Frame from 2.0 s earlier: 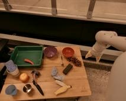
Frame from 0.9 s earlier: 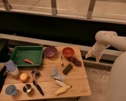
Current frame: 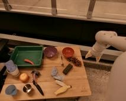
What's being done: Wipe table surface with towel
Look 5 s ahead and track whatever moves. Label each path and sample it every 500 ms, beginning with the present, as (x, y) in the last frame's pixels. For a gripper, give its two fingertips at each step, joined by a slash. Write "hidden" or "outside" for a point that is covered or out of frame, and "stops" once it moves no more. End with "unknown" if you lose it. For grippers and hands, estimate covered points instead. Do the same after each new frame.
robot's right gripper: (87, 57)/(98, 62) (85, 57)/(97, 61) (72, 57)/(83, 59) (63, 59)/(74, 61) (62, 60)/(73, 61) (53, 70)/(64, 70) (51, 72)/(63, 72) (50, 73)/(61, 73) (50, 73)/(61, 74) (49, 74)/(59, 75) (52, 75)/(56, 75)

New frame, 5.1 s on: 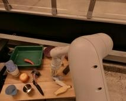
gray-blue towel: (56, 76) (57, 75) (54, 73) (52, 78) (53, 77) (52, 73) (47, 76) (51, 77) (54, 74) (50, 74) (48, 75)
robot's right gripper: (53, 75)/(56, 75) (56, 72)/(57, 72) (51, 71)/(52, 71) (50, 78)/(51, 78) (53, 74)/(54, 74) (51, 69)/(51, 69) (44, 74)/(45, 73) (49, 76)/(50, 75) (53, 70)/(54, 70) (48, 72)/(49, 72) (45, 77)/(46, 77)

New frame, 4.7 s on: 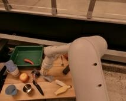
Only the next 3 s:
gray-blue towel: (47, 76) (49, 74) (51, 73) (50, 73) (50, 75) (57, 75) (59, 73)
robot's right gripper: (45, 74)/(46, 74) (48, 77)/(49, 77) (53, 72)/(54, 72) (46, 70)/(47, 70) (47, 74)/(48, 73) (57, 72)/(58, 72) (54, 68)/(55, 68)

